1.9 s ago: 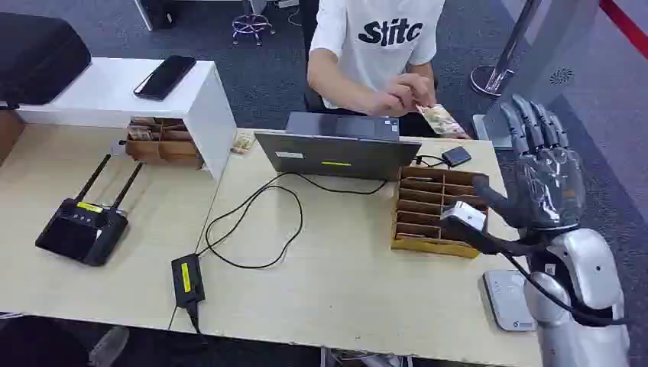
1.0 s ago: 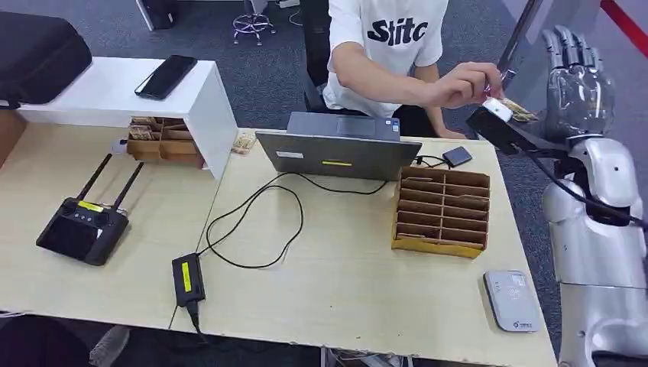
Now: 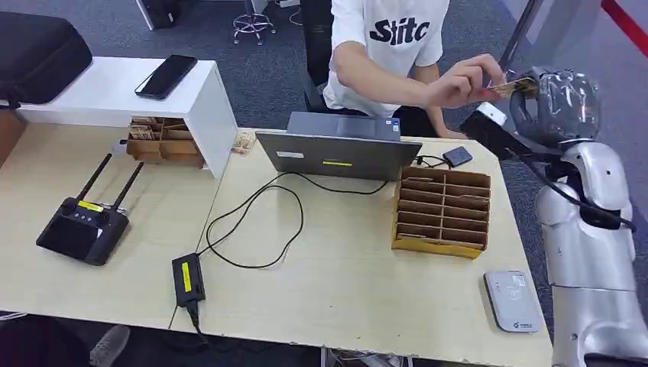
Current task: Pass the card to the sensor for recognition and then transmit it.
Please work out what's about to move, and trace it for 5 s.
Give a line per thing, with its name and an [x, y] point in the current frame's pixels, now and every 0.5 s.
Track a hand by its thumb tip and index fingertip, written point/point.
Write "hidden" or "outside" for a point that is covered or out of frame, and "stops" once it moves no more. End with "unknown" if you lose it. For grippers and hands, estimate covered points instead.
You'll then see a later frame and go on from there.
yellow printed card: [513, 86] [514, 87] [516, 93] [562, 145] [614, 216] [621, 253] [605, 267] [588, 282] [564, 287] [537, 289] [522, 292]
orange printed card: [418, 180] [423, 178] [438, 188] [462, 230] hidden hidden hidden [462, 246] [457, 249] [451, 252] [449, 253]
brown cardboard divider box: [440, 212] [440, 212] [440, 212] [440, 212] [440, 212] [440, 213] [438, 215] [437, 217] [433, 218] [429, 220] [427, 221]
robot hand: [518, 91]/[525, 76] [516, 94]/[523, 78] [517, 99]/[523, 83] [563, 150]/[569, 136] [616, 225]/[624, 212] [624, 263]/[632, 252] [609, 276]/[616, 265] [593, 289]/[601, 279] [569, 293]/[574, 283] [541, 295]/[545, 284] [526, 298]/[531, 287]
human hand on the left: [497, 95]/[503, 81] [461, 138]/[466, 136] [438, 182]/[443, 189] [449, 220]/[459, 229] [445, 239]/[456, 248] [439, 228]/[451, 237] [434, 202]/[445, 212] [429, 176]/[440, 187] [427, 171]/[439, 184] [426, 173]/[438, 186] [404, 127]/[416, 134]

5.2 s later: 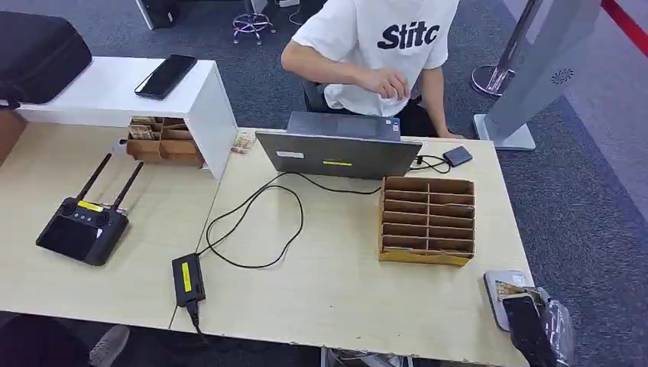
yellow printed card: [519, 293] [520, 293] [519, 278] [520, 235] [512, 203] [497, 157] [479, 98] [463, 76] [448, 78] [404, 91] [314, 118]
robot hand: [523, 299]/[529, 289] [524, 299]/[529, 289] [516, 282]/[525, 271] [518, 239]/[523, 227] [510, 206]/[515, 193] [496, 162]/[501, 147] [478, 107]/[485, 88] [466, 89]/[472, 65] [457, 96]/[461, 65] [448, 115]/[455, 73] [439, 153]/[455, 93]
human hand on the left: [390, 96]/[401, 98] [350, 102]/[348, 108] [377, 86]/[376, 93] [386, 96]/[383, 104] [409, 90]/[412, 92] [433, 90]/[437, 79] [457, 99]/[457, 71] [455, 98]/[456, 70] [437, 91]/[439, 75] [394, 95]/[395, 88] [315, 116]/[311, 116]
human hand on the right: [442, 136]/[459, 138] [438, 136]/[455, 138] [407, 132]/[419, 136] [410, 128]/[421, 136] [413, 133]/[424, 137] [415, 134]/[426, 137] [417, 134]/[427, 137] [419, 132]/[429, 136] stops

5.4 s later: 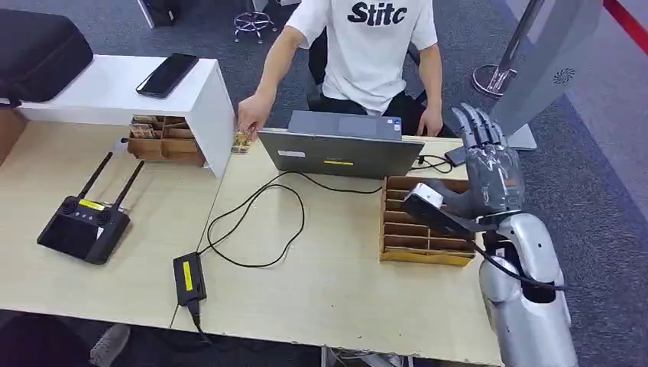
robot hand: [431, 183]/[455, 109] [454, 232]/[486, 165] [457, 258]/[492, 195] [453, 265]/[487, 204] [447, 268]/[478, 209] [442, 271]/[472, 215] [447, 277]/[472, 220] [447, 278]/[468, 221] [439, 275]/[457, 217] [434, 275]/[452, 217] [435, 278]/[453, 220]
human hand on the left: [252, 133]/[243, 138] [251, 140]/[241, 146] [249, 148]/[238, 152] [287, 128]/[285, 128] [343, 102]/[353, 100] [336, 113]/[343, 114] [329, 115]/[336, 116] stops

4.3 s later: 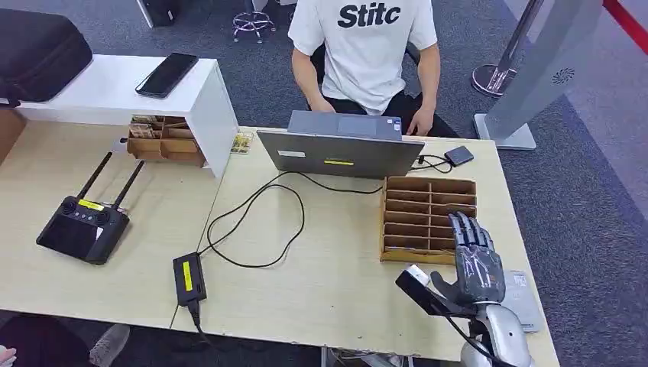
orange printed card: [449, 253] [449, 253] [449, 253] [449, 253] [449, 253] hidden hidden hidden hidden hidden [470, 96]
robot hand: [434, 274]/[453, 215] [434, 278]/[452, 220] [435, 277]/[454, 221] [438, 275]/[457, 223] [444, 264]/[457, 232] [448, 258]/[456, 237] [453, 243]/[458, 230] [463, 218]/[467, 206] [476, 194]/[478, 182] [479, 182]/[479, 171] [464, 103]/[471, 87]
human hand on the left: [329, 115]/[336, 116] [329, 115]/[336, 116] [329, 115]/[336, 116] [329, 115]/[336, 116] [329, 115]/[336, 116] [329, 115]/[336, 116] [329, 115]/[336, 116] [329, 115]/[336, 116] [331, 114]/[338, 114] [383, 70]/[390, 72] [461, 120]/[470, 71]
human hand on the right: [408, 133]/[420, 136] [408, 133]/[420, 136] [408, 133]/[420, 136] [408, 133]/[420, 136] [408, 133]/[420, 136] [408, 133]/[420, 136] [408, 133]/[420, 136] [408, 133]/[420, 136] [407, 133]/[419, 136] [411, 133]/[422, 136] [450, 101]/[463, 95]
bystander's hand: [4, 348]/[14, 352] [12, 344]/[24, 348] [14, 341]/[25, 347] [16, 338]/[26, 347] [16, 338]/[25, 346] outside outside outside outside outside outside

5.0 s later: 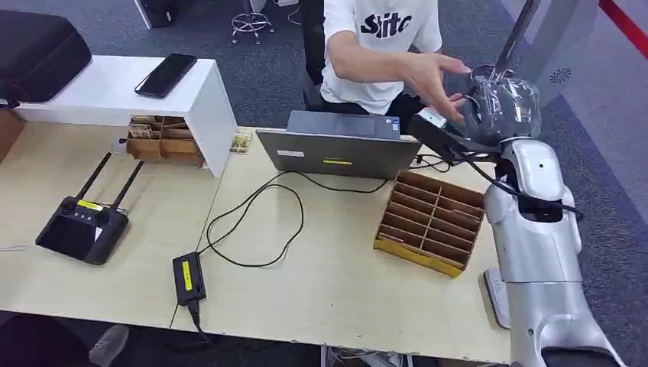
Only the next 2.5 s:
orange printed card: [470, 96] [467, 99] [440, 95] [242, 134] [240, 143] [240, 145]
robot hand: [464, 103]/[471, 87] [466, 104]/[469, 87] [446, 119]/[453, 72] [435, 122]/[452, 57] [427, 151]/[458, 68] [436, 177]/[477, 98]
human hand on the left: [461, 120]/[470, 71] [463, 106]/[472, 89] [433, 100]/[442, 92] [247, 126]/[240, 126] [249, 137]/[240, 137] [249, 139]/[240, 139]
human hand on the right: [450, 101]/[463, 95] outside [424, 127]/[432, 133] [422, 128]/[431, 133] [431, 113]/[439, 119] [451, 177]/[475, 191]

